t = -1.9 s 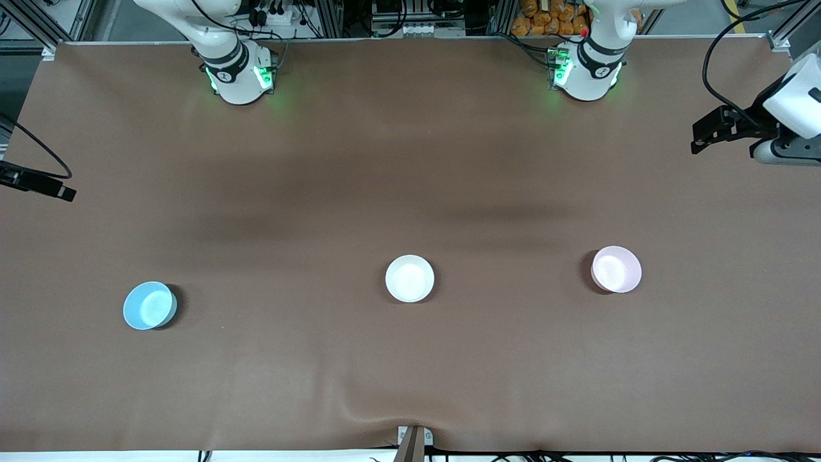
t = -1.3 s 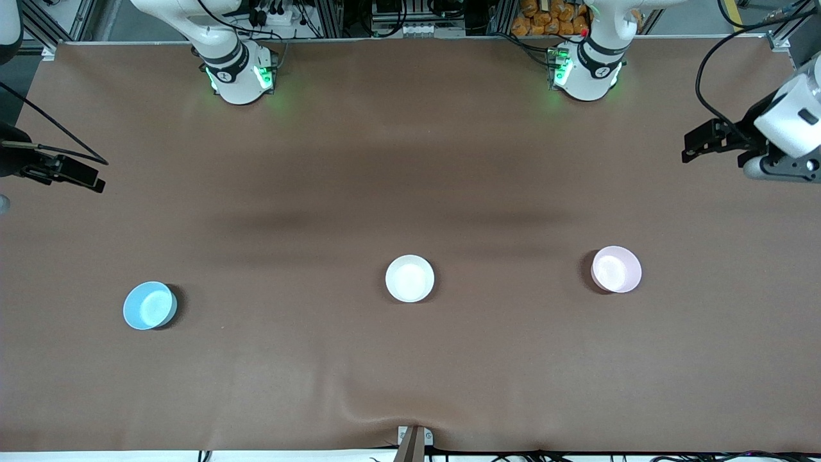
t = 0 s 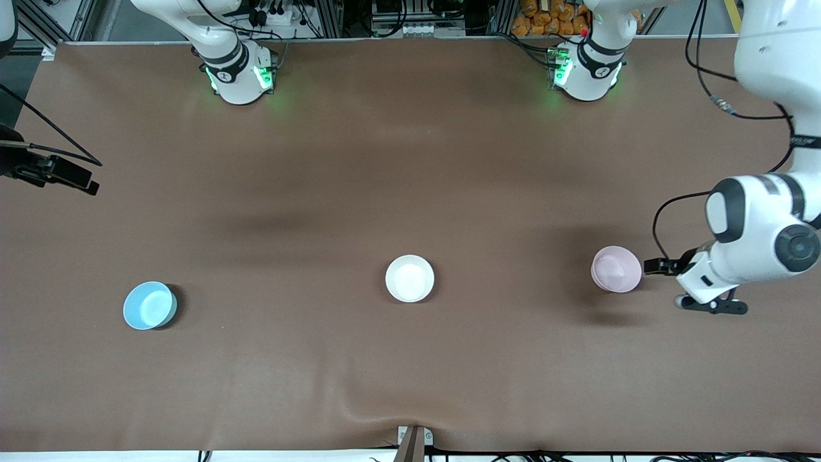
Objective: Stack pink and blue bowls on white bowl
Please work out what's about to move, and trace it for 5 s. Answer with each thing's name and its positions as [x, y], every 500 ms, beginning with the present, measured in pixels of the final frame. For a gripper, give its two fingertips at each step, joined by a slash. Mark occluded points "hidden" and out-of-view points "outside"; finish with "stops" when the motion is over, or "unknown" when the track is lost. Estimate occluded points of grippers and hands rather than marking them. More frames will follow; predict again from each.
pink bowl: [616, 269] [616, 269] [614, 274] [611, 278] [575, 290] [490, 284] [441, 274] [422, 273] [414, 274] [410, 277] [408, 280]
robot's left gripper: [647, 272]/[684, 275] [631, 277]/[657, 280] [631, 276]/[641, 278] [634, 281]/[634, 282] [598, 294]/[599, 294] [514, 282]/[514, 282] [461, 271]/[462, 271] [444, 268]/[445, 268] [437, 270]/[438, 270] [434, 272]/[434, 272] [431, 277]/[432, 277]
robot's right gripper: [48, 183]/[95, 190] [53, 183]/[103, 189] [59, 183]/[109, 187] [58, 183]/[109, 187] [58, 183]/[109, 187] [54, 183]/[104, 187] [53, 182]/[102, 187] [47, 181]/[97, 187] [49, 181]/[98, 187] [57, 186]/[107, 190] [72, 205]/[120, 209]

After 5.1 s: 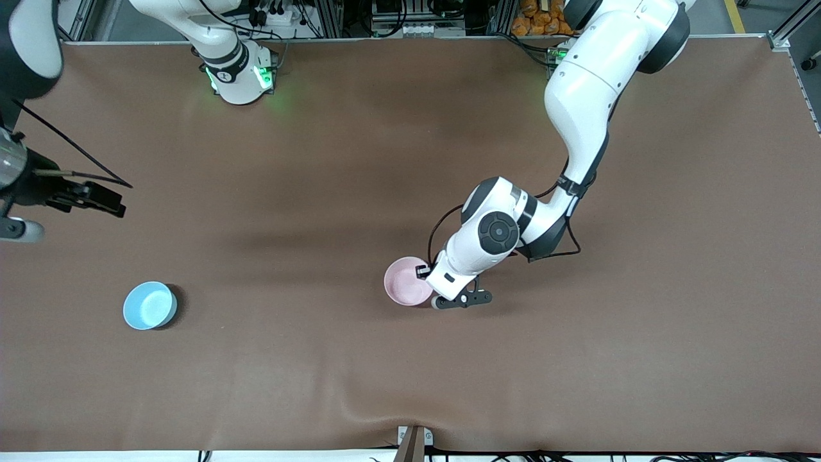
blue bowl: [150, 305] [150, 305] [150, 305] [150, 305] [150, 305] [150, 305] [151, 306] [160, 309] [192, 320] [247, 323] [311, 311]
robot's left gripper: [430, 278]/[431, 277] [421, 278]/[437, 276] [428, 278]/[462, 273] [513, 280]/[553, 269] [591, 254]/[637, 240] [633, 203]/[682, 192] [664, 190]/[709, 181] [675, 193]/[720, 184] stops
robot's right gripper: [73, 207]/[121, 212] [81, 234]/[126, 242] [87, 274]/[129, 280] [105, 291]/[144, 291] [100, 296]/[137, 295] [109, 298]/[144, 298] [122, 300]/[139, 299] [134, 304]/[135, 303] [153, 322]/[154, 322] [236, 317]/[237, 317] [327, 295]/[328, 296]

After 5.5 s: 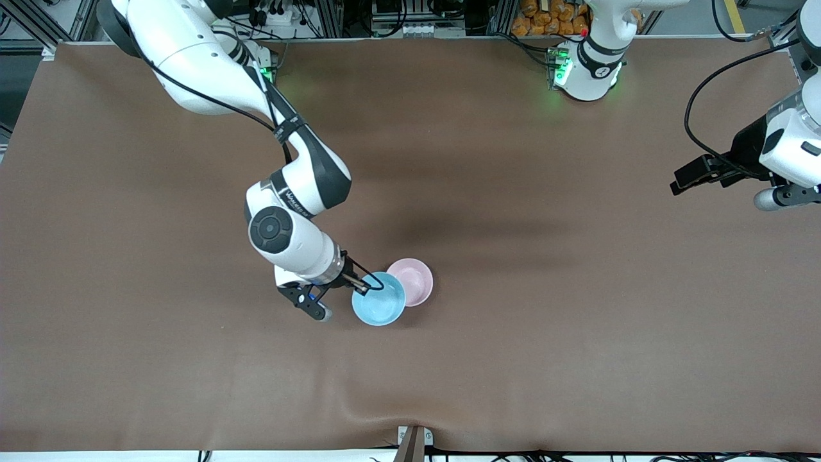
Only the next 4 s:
blue bowl: [378, 299] [396, 283] [404, 280] stops
robot's left gripper: [674, 191]/[719, 183] [673, 191]/[718, 184] [679, 184]/[725, 177] [681, 168]/[730, 162] [689, 165]/[741, 160] stops
robot's right gripper: [359, 284]/[360, 285] [376, 270]/[376, 270] [384, 266]/[384, 267] [386, 263]/[387, 264] [383, 261]/[392, 267] [350, 274]/[378, 294] [284, 284]/[318, 296] [194, 251]/[234, 255] [71, 192]/[116, 195]

